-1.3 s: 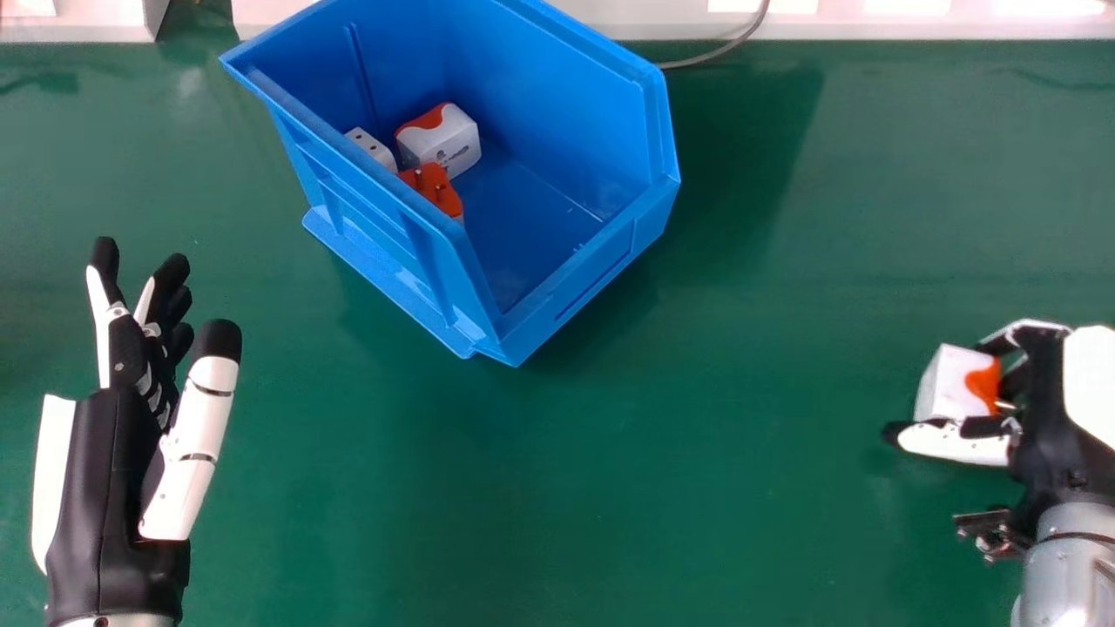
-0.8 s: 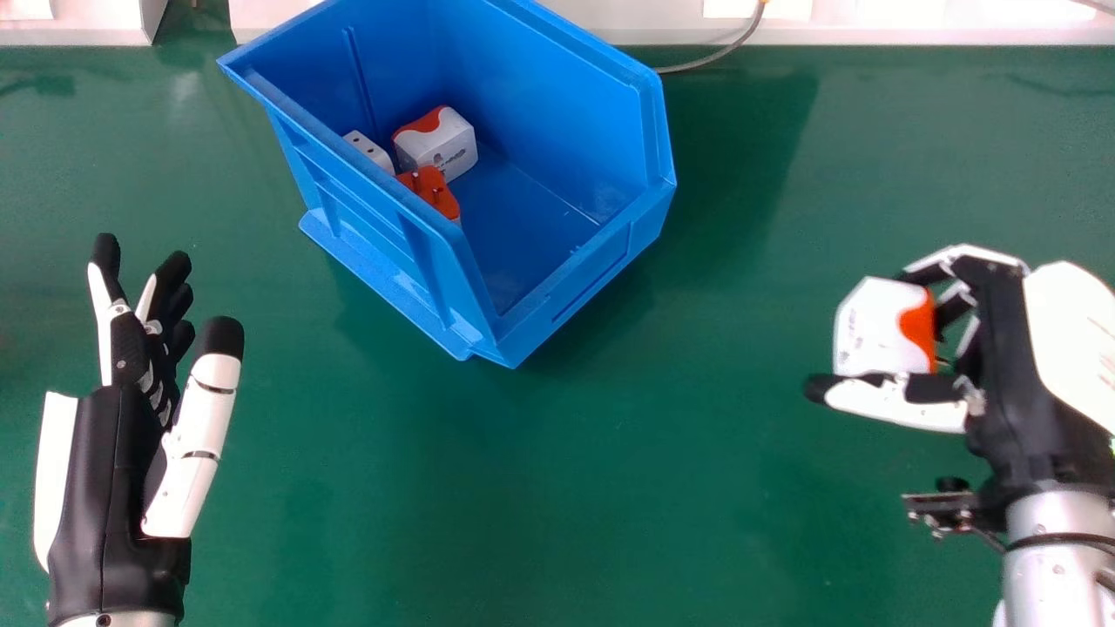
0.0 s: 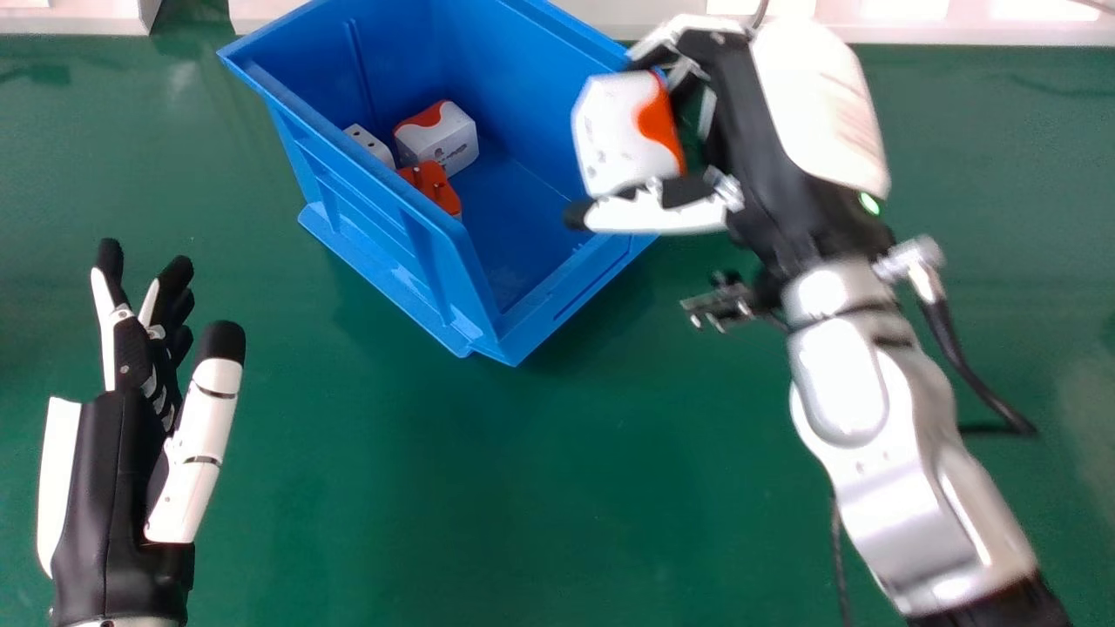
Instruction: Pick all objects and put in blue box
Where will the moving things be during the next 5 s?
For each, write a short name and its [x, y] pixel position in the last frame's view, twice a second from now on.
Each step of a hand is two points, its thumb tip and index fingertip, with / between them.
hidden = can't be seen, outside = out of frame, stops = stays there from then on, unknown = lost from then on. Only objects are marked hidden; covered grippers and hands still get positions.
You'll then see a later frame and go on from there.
white and orange plug adapter: [629, 134] [514, 106] [477, 127] [492, 153] [501, 174] [515, 189] [535, 202] stops
left robot hand: [225, 329]/[108, 246] [223, 336]/[105, 251] [217, 345]/[101, 261] [212, 353]/[96, 269] [205, 360]/[91, 276] [204, 362]/[88, 279] [212, 357]/[92, 271] [222, 351]/[101, 267] [231, 344]/[108, 266] [222, 333]/[103, 256] [207, 321]/[107, 241]
right robot hand: [571, 216]/[624, 66] [477, 187]/[510, 45] [456, 207]/[476, 73] [476, 229]/[493, 103] [486, 250]/[500, 127] [474, 244]/[500, 102] [453, 200]/[492, 38] [516, 197]/[563, 27] [670, 252]/[740, 105] [857, 268]/[910, 186] [946, 251]/[953, 186]

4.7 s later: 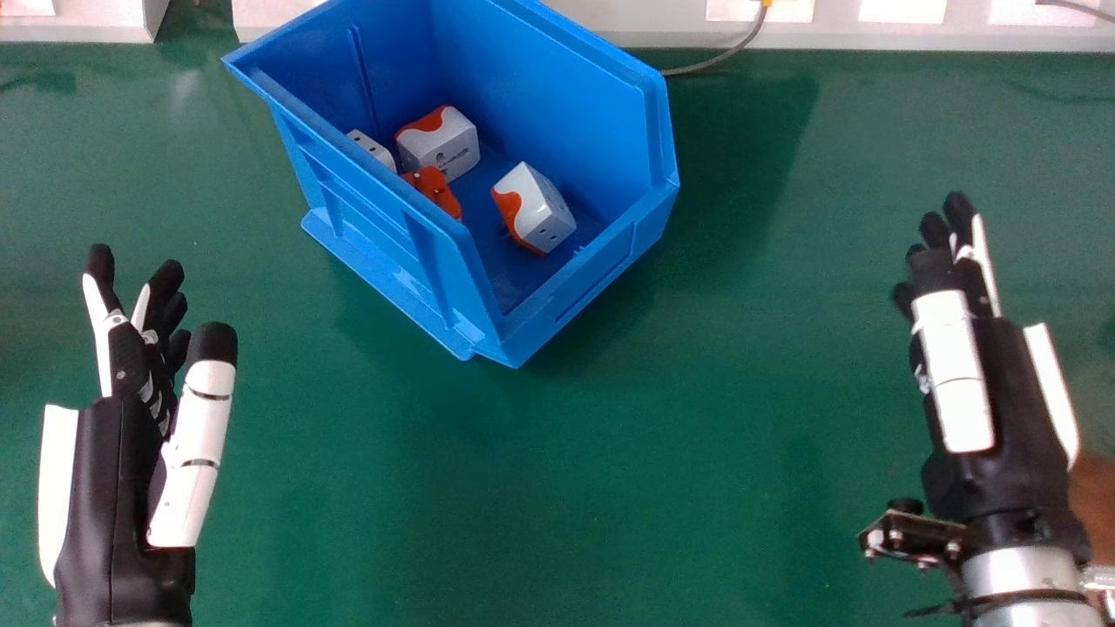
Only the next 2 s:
left robot hand: [214, 329]/[99, 251] [202, 315]/[111, 235] [169, 324]/[91, 246] [194, 333]/[111, 253] [209, 338]/[124, 258]
right robot hand: [925, 256]/[956, 199] [960, 247]/[951, 178] [899, 275]/[895, 199] [834, 325]/[844, 227] [794, 355]/[814, 244]

